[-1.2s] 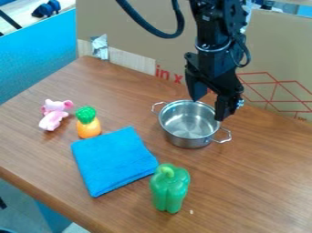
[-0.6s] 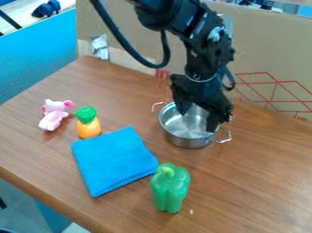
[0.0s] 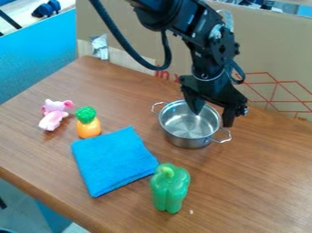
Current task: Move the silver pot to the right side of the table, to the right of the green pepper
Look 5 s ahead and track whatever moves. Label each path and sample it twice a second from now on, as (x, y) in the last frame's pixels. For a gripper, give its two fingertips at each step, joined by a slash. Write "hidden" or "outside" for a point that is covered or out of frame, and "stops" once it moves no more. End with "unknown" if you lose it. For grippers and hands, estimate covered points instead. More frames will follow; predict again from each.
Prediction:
silver pot: (190, 124) (190, 124) (190, 124) (190, 122) (191, 117) (193, 119) (227, 130) (256, 147) (267, 167) (264, 176) (265, 177)
black robot gripper: (197, 114)/(227, 127) (195, 116)/(226, 125) (200, 122)/(227, 129) (206, 127)/(227, 132) (212, 126)/(220, 130) (216, 126)/(224, 131) (252, 139)/(260, 145) (279, 160)/(286, 167) (287, 183)/(295, 192) (279, 189)/(292, 203) (251, 161)/(278, 184)

